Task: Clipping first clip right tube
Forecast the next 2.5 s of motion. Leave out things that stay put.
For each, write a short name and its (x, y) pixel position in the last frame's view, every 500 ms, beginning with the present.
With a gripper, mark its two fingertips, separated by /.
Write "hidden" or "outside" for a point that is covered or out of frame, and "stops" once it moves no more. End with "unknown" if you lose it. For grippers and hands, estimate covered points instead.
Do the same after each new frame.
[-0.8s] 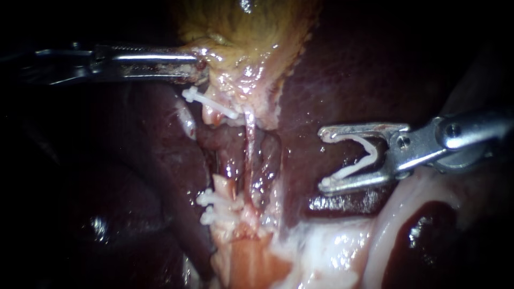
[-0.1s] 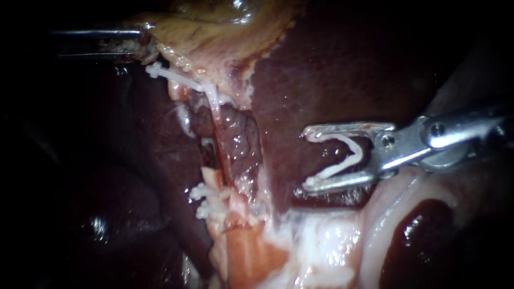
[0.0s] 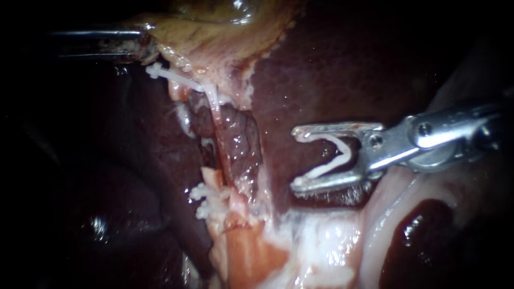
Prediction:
white surgical clip: (326, 157) (252, 181) (234, 226) (232, 223) (230, 220) (229, 218)
right gripper: (293, 133)/(293, 187) (223, 157)/(219, 209) (194, 203)/(203, 258) (194, 210)/(201, 248) (194, 216)/(198, 239) (194, 220)/(197, 233)

